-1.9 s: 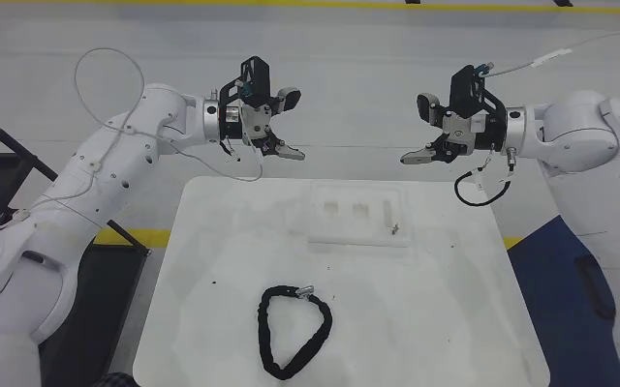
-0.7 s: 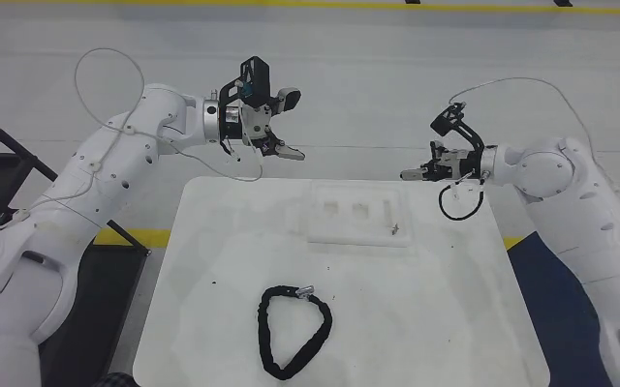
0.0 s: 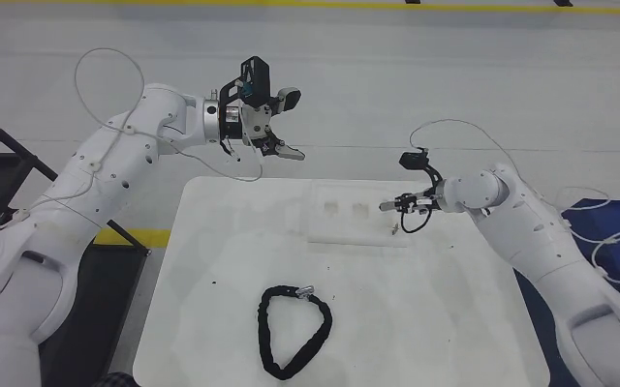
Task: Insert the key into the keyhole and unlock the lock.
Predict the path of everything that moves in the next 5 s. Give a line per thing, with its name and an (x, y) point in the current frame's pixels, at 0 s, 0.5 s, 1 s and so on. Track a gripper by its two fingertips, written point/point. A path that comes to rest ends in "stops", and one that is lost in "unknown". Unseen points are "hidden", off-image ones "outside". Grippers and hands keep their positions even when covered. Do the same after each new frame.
small metal key: (395, 229) (395, 229) (395, 229) (395, 229) (395, 229) (395, 229) (393, 227) (387, 216) (384, 206) (397, 200) (406, 197)
robot's right gripper: (378, 207)/(415, 204) (372, 216)/(410, 213) (372, 216)/(409, 213) (366, 231)/(406, 224) (378, 229)/(404, 226) (384, 231)/(399, 229) (391, 229)/(392, 229) (388, 218)/(389, 218) (382, 203)/(382, 203) (395, 197)/(396, 197) (413, 193)/(413, 193)

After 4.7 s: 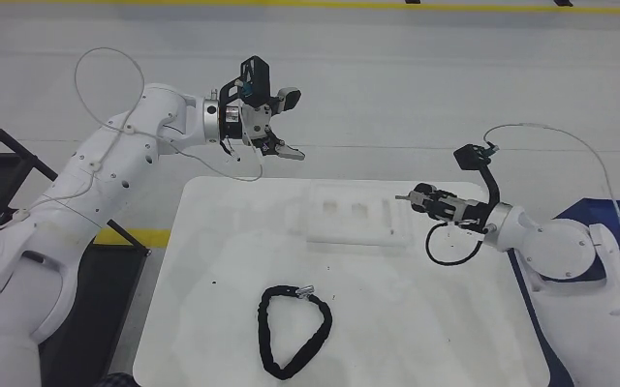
small metal key: (405, 197) (407, 197) (409, 197) (409, 197) (409, 197) (409, 197) (409, 197) (409, 197) (409, 197) (409, 197) (387, 231)
black sleeved chain lock: (294, 329) (294, 329) (294, 329) (294, 329) (294, 329) (294, 329) (294, 329) (295, 328) (295, 326) (295, 324) (308, 309)
robot's left gripper: (300, 96)/(304, 161) (301, 97)/(305, 163) (306, 176)/(300, 235) (309, 230)/(295, 283) (311, 236)/(299, 289) (306, 249)/(295, 301) (305, 268)/(291, 322) (308, 270)/(295, 321) (310, 291)/(309, 294) (316, 281)/(315, 284) (328, 271)/(328, 275)
robot's right gripper: (408, 194)/(409, 194) (413, 193)/(413, 193) (413, 193)/(413, 193) (413, 193)/(413, 193) (413, 193)/(413, 193) (413, 193)/(413, 193) (413, 193)/(413, 193) (413, 193)/(413, 193) (413, 193)/(413, 193) (413, 193)/(413, 193) (389, 227)/(389, 227)

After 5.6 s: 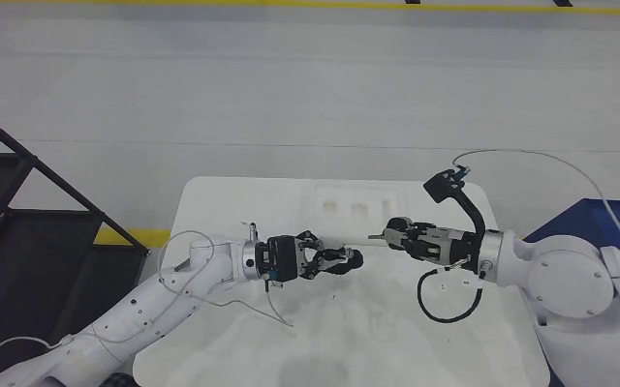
black sleeved chain lock: (339, 260) (338, 268) (349, 270) (354, 259) (353, 254) (353, 251) (353, 250) (354, 253) (355, 259) (355, 266) (346, 269)
robot's left gripper: (346, 250)/(346, 254) (346, 246)/(347, 250) (352, 243)/(353, 247) (362, 239)/(363, 243) (360, 236)/(362, 239) (359, 234)/(360, 237) (360, 235)/(362, 239) (363, 238)/(364, 242) (366, 243)/(367, 246) (368, 246)/(369, 250) (358, 248)/(358, 253)
robot's right gripper: (381, 232)/(382, 232) (383, 230)/(383, 230) (381, 237)/(382, 237) (378, 235)/(378, 235) (376, 231)/(376, 231) (376, 236)/(377, 236) (376, 237)/(376, 236) (376, 238)/(376, 238) (374, 240)/(375, 240) (363, 234)/(384, 227) (366, 270)/(402, 214)

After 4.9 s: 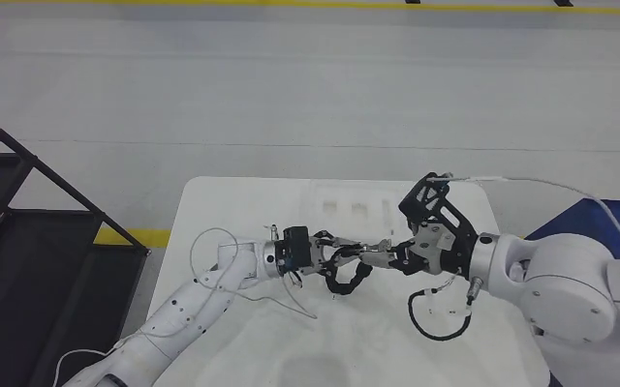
small metal key: (379, 247) (370, 234) (368, 231) (371, 235) (374, 239) (375, 242) (376, 245) (380, 249) (381, 250) (371, 252) (362, 254)
black sleeved chain lock: (348, 270) (337, 264) (335, 262) (339, 264) (342, 265) (342, 267) (343, 269) (346, 272) (348, 273) (345, 277) (342, 282)
robot's left gripper: (362, 247)/(362, 252) (348, 241)/(348, 246) (354, 240)/(354, 243) (361, 241)/(361, 245) (359, 244)/(359, 248) (361, 249)/(361, 253) (360, 250)/(360, 254) (364, 253)/(364, 257) (365, 250)/(365, 254) (360, 245)/(360, 249) (353, 244)/(354, 248)
robot's right gripper: (360, 260)/(401, 211) (378, 293)/(403, 230) (376, 300)/(393, 225) (362, 306)/(375, 229) (375, 290)/(385, 211) (373, 266)/(376, 229) (371, 243)/(372, 242) (377, 243)/(377, 242) (376, 248)/(377, 248) (372, 250)/(380, 240) (377, 268)/(408, 218)

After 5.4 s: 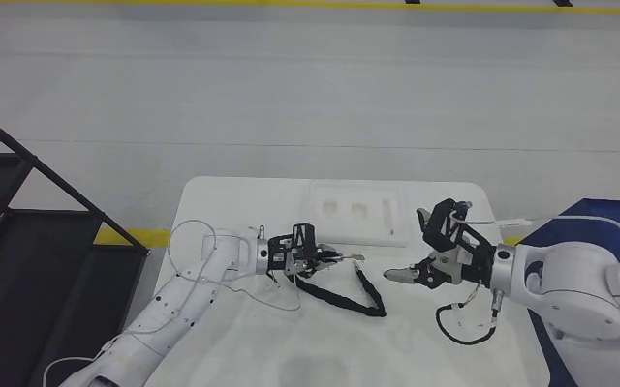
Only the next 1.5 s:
small metal key: (355, 256) (350, 263) (345, 269) (342, 273)
robot's left gripper: (337, 257)/(337, 260) (335, 260)/(335, 284) (325, 200)/(324, 259) (309, 131)/(314, 193)
robot's right gripper: (385, 278)/(412, 217) (383, 285)/(406, 221) (390, 270)/(402, 205) (403, 213)/(411, 150)

